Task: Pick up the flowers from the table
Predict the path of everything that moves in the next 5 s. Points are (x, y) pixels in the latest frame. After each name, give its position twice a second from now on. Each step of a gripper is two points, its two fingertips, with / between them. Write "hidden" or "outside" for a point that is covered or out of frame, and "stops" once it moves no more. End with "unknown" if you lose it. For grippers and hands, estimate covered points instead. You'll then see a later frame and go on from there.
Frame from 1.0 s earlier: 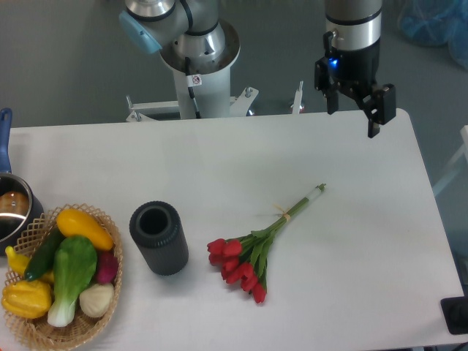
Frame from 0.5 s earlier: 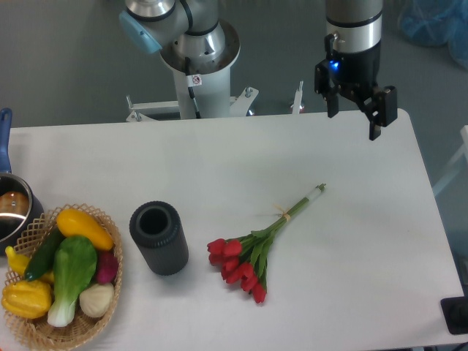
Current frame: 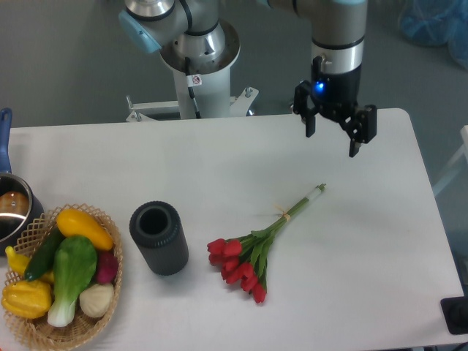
gripper: (349, 154)/(310, 136) (329, 172)/(289, 155) (293, 203)/(258, 180) (286, 230)/(254, 206) (288, 238)/(256, 214) (293, 235)/(259, 214) (292, 232)/(259, 211) (297, 229)/(264, 209) (286, 237)/(255, 215) (280, 240)/(249, 218) (280, 238)/(250, 216)

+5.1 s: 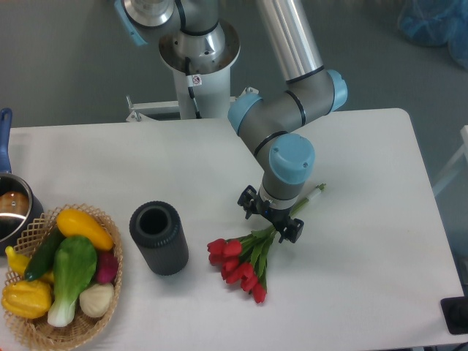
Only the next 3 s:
red tulip bouquet: (260, 243) (259, 243) (258, 242) (263, 244) (272, 250) (282, 262) (294, 252)
gripper: (281, 238)/(250, 216) (275, 236)/(255, 222) (273, 235)/(259, 225) (274, 234)/(265, 227) (285, 237)/(276, 232) (299, 250)/(288, 244) (305, 244)/(291, 238)

